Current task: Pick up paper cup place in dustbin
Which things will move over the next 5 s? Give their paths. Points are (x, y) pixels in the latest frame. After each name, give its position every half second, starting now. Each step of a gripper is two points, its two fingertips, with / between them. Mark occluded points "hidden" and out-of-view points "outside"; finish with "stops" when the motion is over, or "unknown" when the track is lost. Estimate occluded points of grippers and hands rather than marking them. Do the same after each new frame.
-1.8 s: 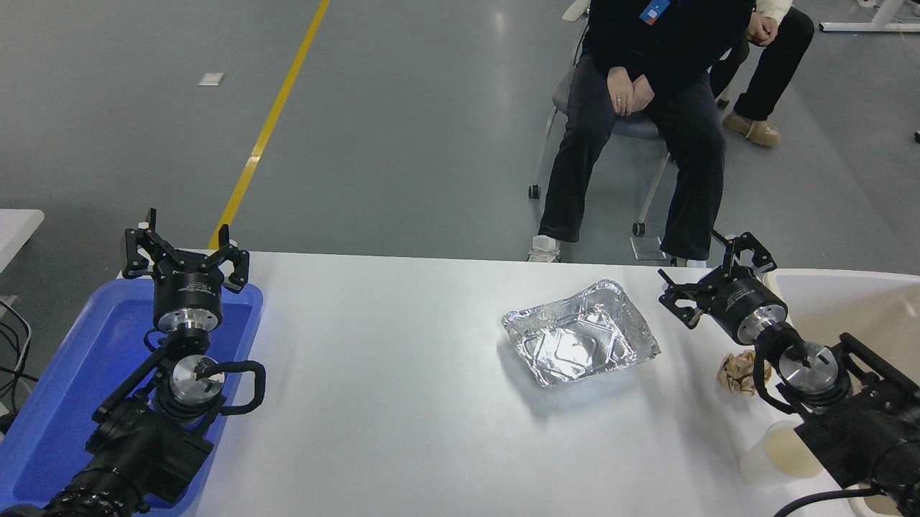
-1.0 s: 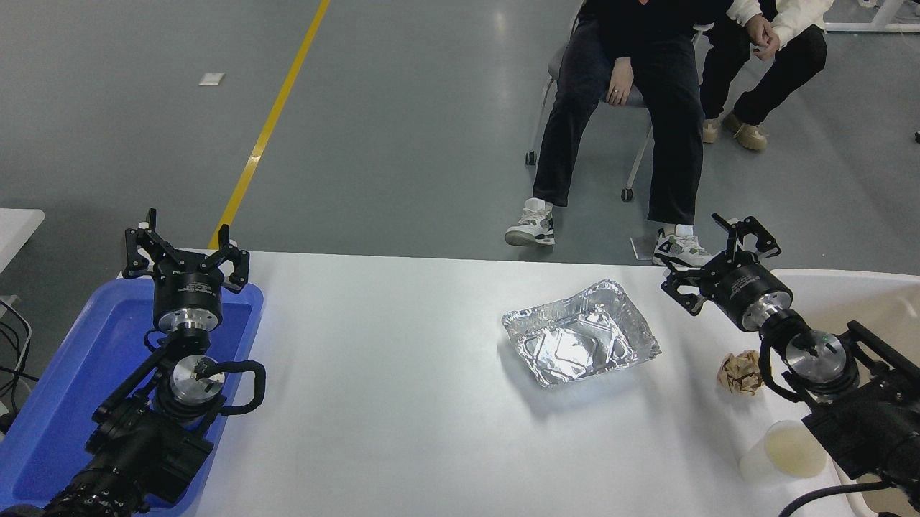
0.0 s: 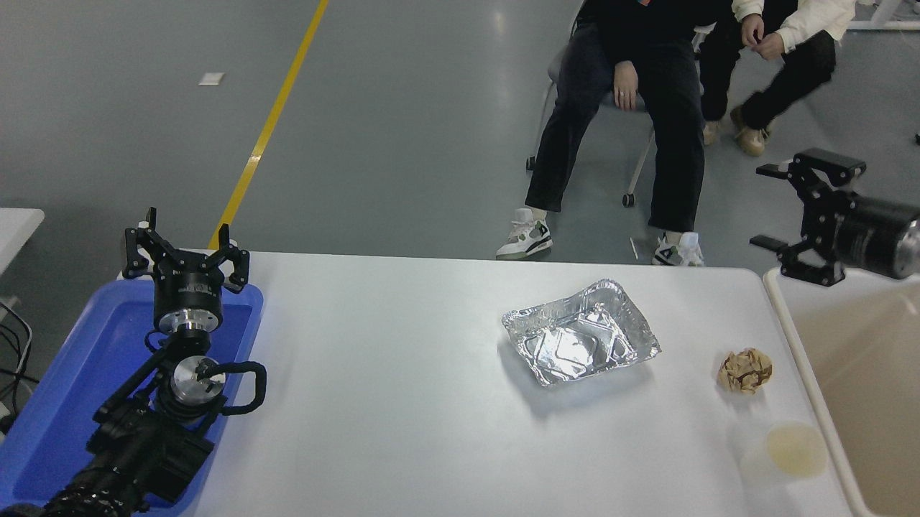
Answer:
robot's right gripper: (760, 174)/(751, 240) (828, 262)/(869, 313) (892, 304)/outside (909, 308)/outside (865, 289)/(915, 339) (890, 239)/outside (882, 184)/(919, 239) (808, 170)/(861, 210) (751, 218)/(820, 236) (763, 289)/(844, 297) (753, 282)/(841, 287)

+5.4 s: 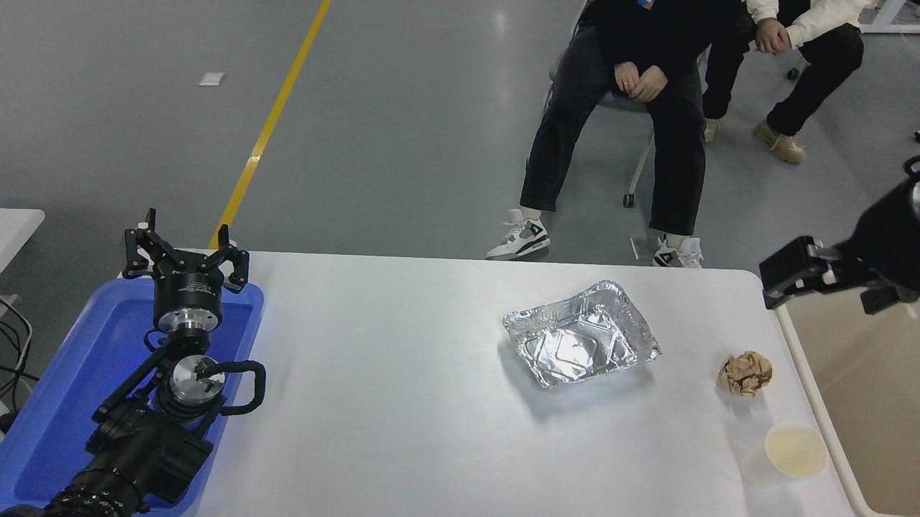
white paper cup: (785, 452) (785, 452) (785, 452) (785, 452) (785, 452) (789, 453) (795, 449) (806, 415) (832, 329) (883, 219) hidden
robot's right gripper: (777, 297)/(869, 302) (831, 365)/outside (812, 416)/(891, 426) (805, 448)/(879, 454) (800, 446)/(866, 451) (811, 451)/(829, 451) (819, 451)/(819, 451) (830, 413)/(830, 413) (856, 331)/(856, 331) outside outside

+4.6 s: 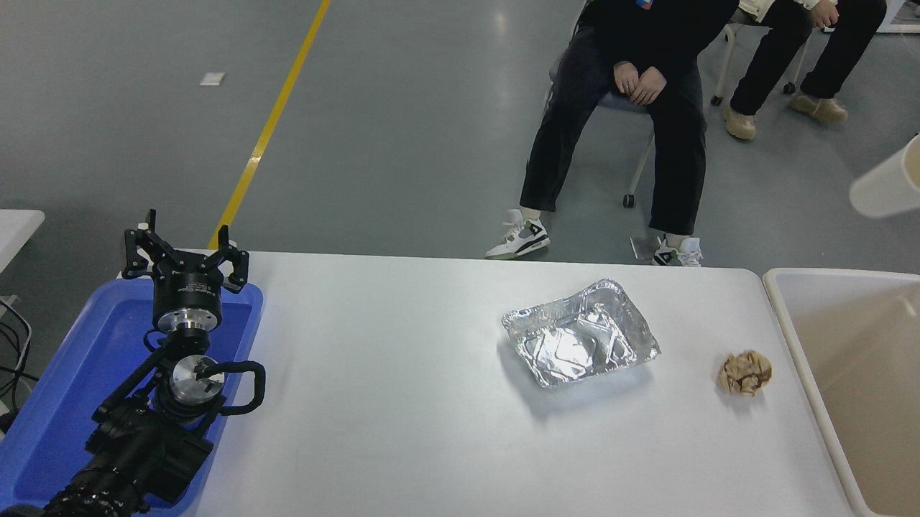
white paper cup: (897, 181) hidden hidden (898, 316) (894, 369) hidden hidden hidden hidden hidden hidden
robot's right gripper: outside outside outside outside outside (913, 384)/outside (910, 317)/(910, 374) (861, 180)/(837, 237) (782, 67)/(756, 136) (724, 49)/(747, 115) (660, 150)/(727, 174)

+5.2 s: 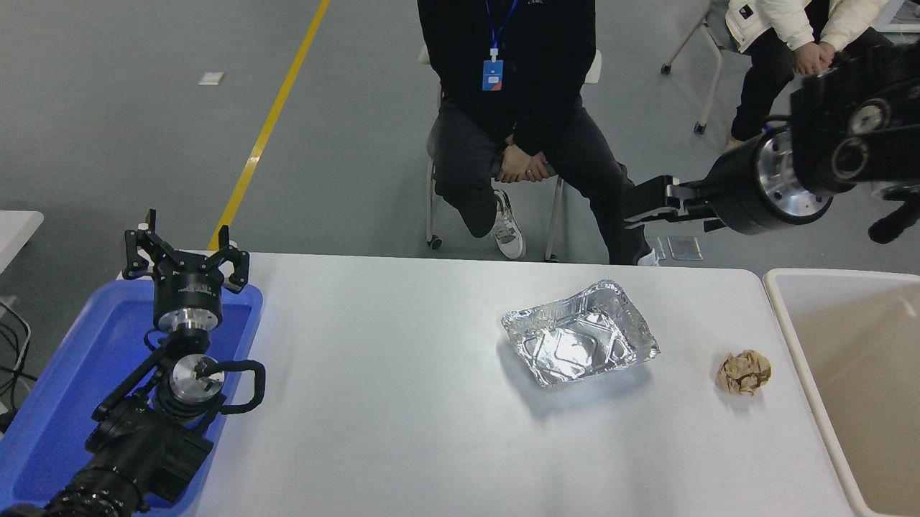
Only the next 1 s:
robot's right gripper: (636, 212)/(709, 217) (634, 309)/(711, 302) (638, 334)/(720, 338)

